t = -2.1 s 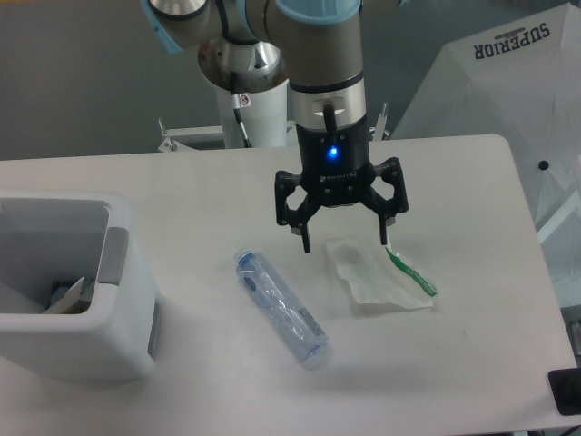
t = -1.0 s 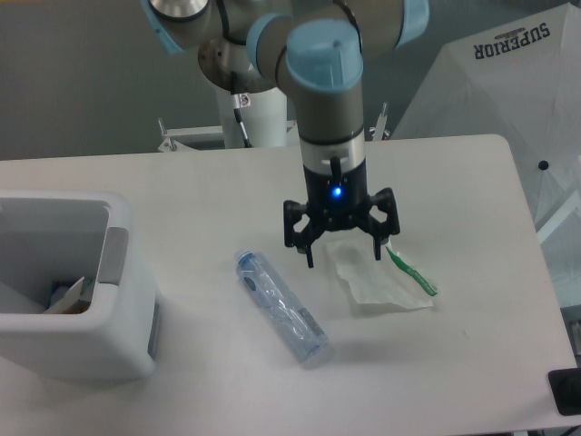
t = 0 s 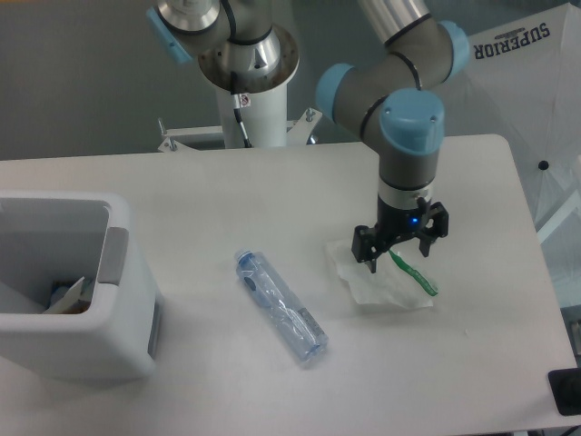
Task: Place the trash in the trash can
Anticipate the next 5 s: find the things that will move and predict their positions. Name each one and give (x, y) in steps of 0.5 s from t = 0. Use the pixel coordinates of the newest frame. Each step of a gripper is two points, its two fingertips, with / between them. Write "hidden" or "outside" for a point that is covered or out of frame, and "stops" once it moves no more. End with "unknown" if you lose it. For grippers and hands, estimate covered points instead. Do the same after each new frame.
white plastic wrapper with green strip: (379, 274) (379, 274) (379, 274) (379, 274) (380, 276) (370, 279) (301, 266) (233, 254) (98, 213) (44, 222) (37, 240)
gripper: (424, 253)/(376, 268) (430, 253)/(385, 269) (431, 256)/(388, 273) (421, 257)/(382, 272) (406, 267)/(398, 270) (407, 273)/(407, 273) (410, 285)/(410, 285) (284, 241)/(284, 241) (101, 183)/(101, 183) (3, 209)/(3, 209) (7, 233)/(7, 233)

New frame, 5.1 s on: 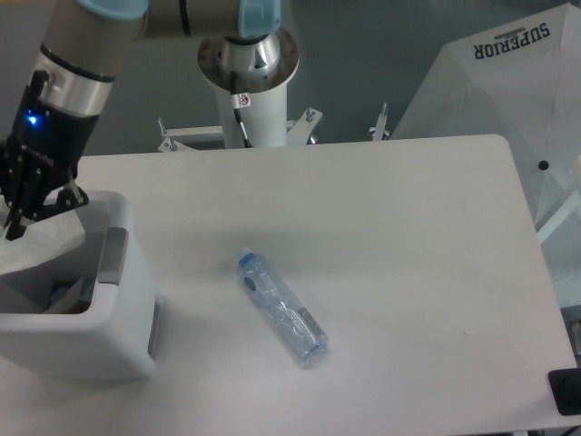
white plastic wrapper with green strip: (36, 242) (44, 266) (52, 291) stops
gripper: (9, 236)/(9, 236) (33, 255)/outside (123, 262)/(43, 234) (311, 284)/(248, 286) (357, 314)/(308, 333) (355, 326)/(311, 347) (345, 336)/(300, 357) (340, 335)/(296, 356) (334, 337)/(290, 357) (332, 335)/(293, 354) (325, 340)/(293, 355)

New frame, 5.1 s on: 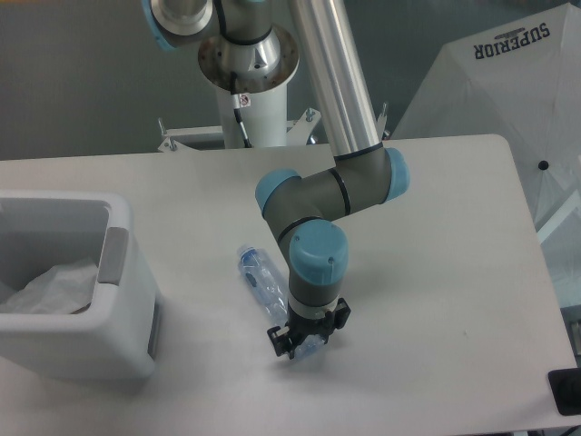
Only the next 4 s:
clear plastic bottle: (281, 303) (281, 302) (301, 304) (260, 281) (169, 263) (69, 248) (37, 268) (29, 291) (50, 295)
gripper: (323, 340)/(292, 355) (322, 341)/(292, 355) (353, 339)/(314, 355) (325, 317)/(271, 332) (199, 269)/(127, 277) (87, 267)/(8, 267) (54, 316)/outside (50, 330)/outside (41, 336)/outside

